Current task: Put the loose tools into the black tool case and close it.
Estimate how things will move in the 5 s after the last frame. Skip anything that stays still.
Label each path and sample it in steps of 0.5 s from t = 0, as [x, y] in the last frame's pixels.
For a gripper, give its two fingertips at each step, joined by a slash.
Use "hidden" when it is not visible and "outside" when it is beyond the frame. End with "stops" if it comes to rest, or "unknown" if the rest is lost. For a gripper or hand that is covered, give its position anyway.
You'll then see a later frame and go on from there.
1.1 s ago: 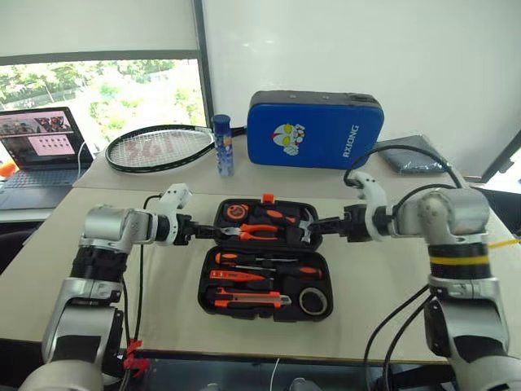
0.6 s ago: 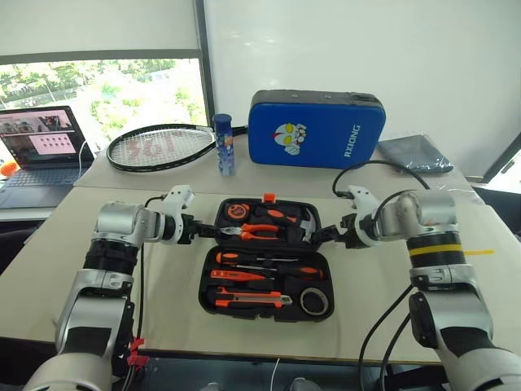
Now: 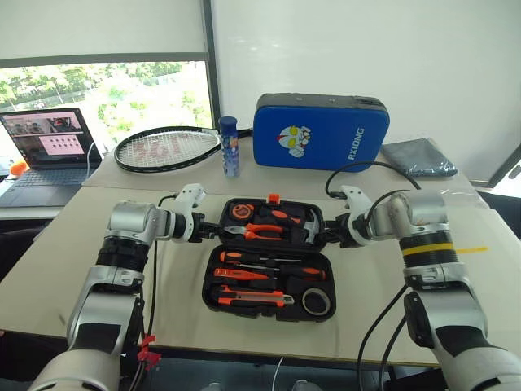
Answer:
black tool case: [270, 261] [270, 253] [271, 260] [268, 284] [268, 295] [267, 296] [269, 287] [272, 275] stops
left gripper: [227, 231]/[225, 235] [219, 228]/[219, 231] [214, 234]/[214, 237] [205, 246]/[210, 269] [173, 271]/[180, 293] [183, 290]/[184, 295] [200, 302]/[200, 305] [205, 304]/[205, 306] [219, 287]/[219, 289] [248, 269]/[248, 271] [278, 252]/[277, 253]
right gripper: [317, 234]/[317, 238] [321, 232]/[322, 235] [326, 240]/[326, 244] [335, 255]/[327, 281] [357, 273]/[349, 311] [347, 308]/[346, 318] [332, 278]/[332, 281] [335, 258]/[335, 260] [331, 273]/[331, 275] [306, 292]/[306, 294] [282, 310]/[282, 313]

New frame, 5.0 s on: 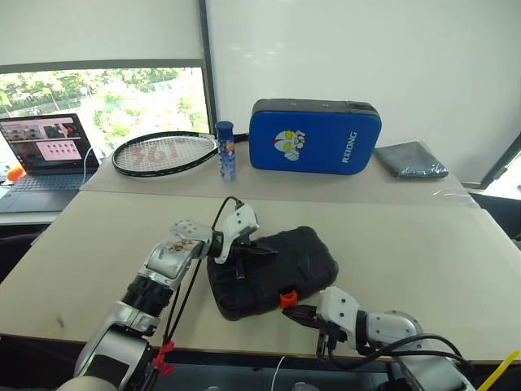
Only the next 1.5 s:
left gripper: [278, 252]/[277, 253] [246, 253]/[247, 259] [206, 254]/[210, 267] [167, 260]/[177, 282]
right gripper: [282, 310]/[282, 313] [309, 306]/[308, 317] [345, 301]/[341, 323] [374, 297]/[368, 333]

